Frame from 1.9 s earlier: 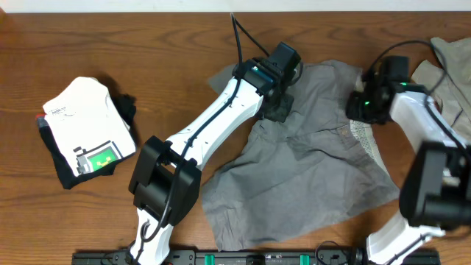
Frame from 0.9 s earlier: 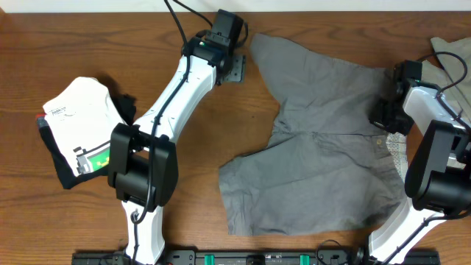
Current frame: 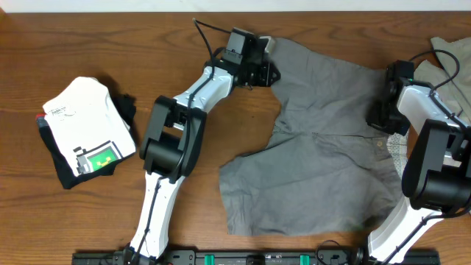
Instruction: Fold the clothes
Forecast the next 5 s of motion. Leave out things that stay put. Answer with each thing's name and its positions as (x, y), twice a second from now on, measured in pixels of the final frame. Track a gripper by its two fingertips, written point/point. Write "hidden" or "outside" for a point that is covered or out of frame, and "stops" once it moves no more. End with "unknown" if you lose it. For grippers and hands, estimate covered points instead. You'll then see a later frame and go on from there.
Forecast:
robot's left gripper: (279, 74)/(281, 74) (257, 82)/(257, 82) (250, 59)/(252, 59) (255, 71)/(267, 71) (278, 92)/(279, 92) (278, 63)/(283, 64) (227, 68)/(232, 69) (213, 54)/(223, 54) (231, 59)/(246, 58) (254, 68)/(255, 68) (240, 54)/(241, 54)

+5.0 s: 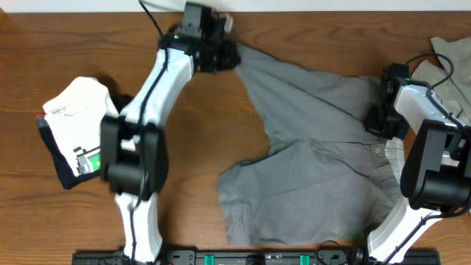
robot's left gripper: (240, 54)/(241, 54) (241, 57)/(242, 57) (243, 50)/(243, 50) (211, 78)/(242, 80) (185, 79)/(211, 76) (206, 106)/(228, 99) (218, 94)/(240, 86) (225, 94)/(244, 88) (226, 94)/(227, 93) (195, 83)/(200, 82) (185, 110)/(190, 109)

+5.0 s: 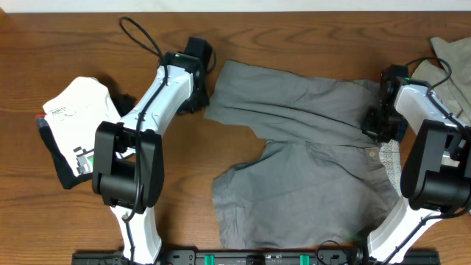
grey shorts: (306, 158) (306, 158) (306, 158) (306, 158) (306, 158) (306, 158) (306, 158) (306, 158) (309, 153) (315, 145) (318, 139)
robot's left gripper: (185, 110)/(190, 109) (203, 120)/(211, 119) (209, 121)/(217, 119) (206, 114)/(215, 110) (208, 120)/(220, 113) (215, 114)/(215, 113) (190, 97)/(191, 96) (180, 99)/(181, 99) (210, 88)/(211, 88) (221, 92)/(221, 92) (215, 107)/(218, 107)
robot's right gripper: (376, 141)/(378, 141) (376, 141)/(378, 141) (376, 141)/(379, 142) (376, 141)/(379, 142) (378, 144)/(380, 145) (378, 145)/(381, 146) (378, 145)/(381, 146) (378, 145)/(381, 146) (378, 144)/(380, 145) (374, 112)/(377, 113) (361, 97)/(371, 100)

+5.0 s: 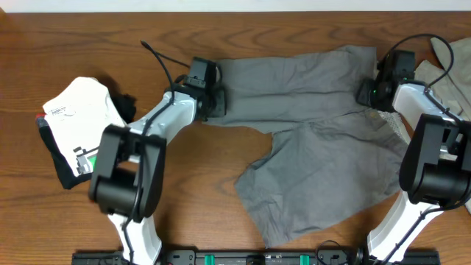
grey shorts: (318, 139) (318, 139) (318, 139) (318, 139) (312, 136) (304, 133) (294, 128) (286, 123) (286, 123) stops
robot's left gripper: (215, 107)/(218, 107) (200, 146)/(212, 145) (215, 180)/(231, 175) (232, 186)/(248, 182) (237, 190)/(255, 183) (240, 183)/(240, 182) (205, 157)/(205, 156) (182, 143)/(197, 137) (179, 178)/(195, 172) (188, 191)/(204, 186) (200, 163)/(200, 163)
robot's right gripper: (361, 97)/(371, 100) (386, 106)/(403, 110) (379, 125)/(396, 130) (372, 143)/(389, 147) (372, 143)/(389, 147) (372, 143)/(389, 147) (367, 149)/(383, 153) (362, 161)/(378, 167) (358, 181)/(373, 189) (362, 187)/(377, 196) (363, 186)/(377, 195)

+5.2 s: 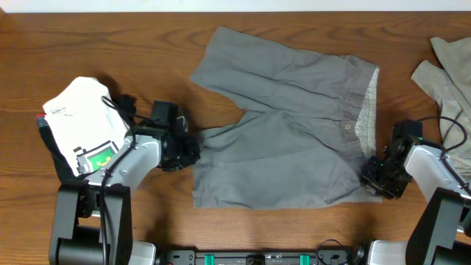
robot's left gripper: (194, 158)/(195, 157) (189, 160)/(193, 158) (190, 180)/(196, 177) (189, 191)/(196, 187) (193, 193)/(204, 190) (192, 196)/(203, 191) (201, 205)/(214, 196) (205, 213)/(218, 197) (206, 203)/(207, 202) (194, 194)/(195, 194) (178, 181)/(179, 181)
robot's right gripper: (364, 182)/(376, 189) (365, 174)/(378, 183) (372, 181)/(392, 194) (360, 192)/(378, 206) (359, 187)/(375, 202) (369, 185)/(370, 186) (368, 184)/(371, 187) (368, 184)/(371, 187) (368, 186)/(370, 188) (369, 192)/(370, 193) (374, 191)/(374, 191)

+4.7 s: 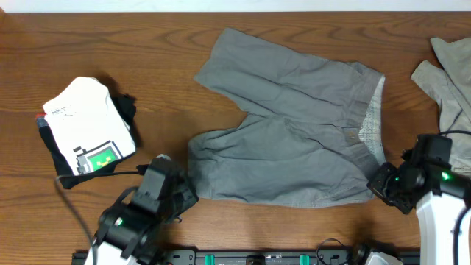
grey shorts: (291, 126) (291, 131) (289, 119) (290, 111) (293, 105) (294, 105) (296, 105) (295, 105) (293, 118) (291, 140) (290, 150)
robot's left gripper: (190, 190)/(191, 190) (174, 175)/(174, 175) (175, 126)/(176, 126) (200, 78)/(201, 78) (213, 50)/(214, 49) (204, 65)/(226, 63) (207, 79)/(226, 78) (228, 91)/(238, 92) (229, 106)/(238, 107) (218, 146)/(223, 147) (216, 150)/(220, 150)
robot's right gripper: (376, 187)/(376, 187) (372, 196)/(372, 196) (383, 166)/(383, 166) (387, 131)/(387, 131) (387, 113)/(387, 113) (394, 112)/(400, 120) (406, 109)/(412, 114) (363, 123)/(369, 126) (348, 123)/(359, 128) (345, 152)/(357, 157) (345, 163)/(357, 168)

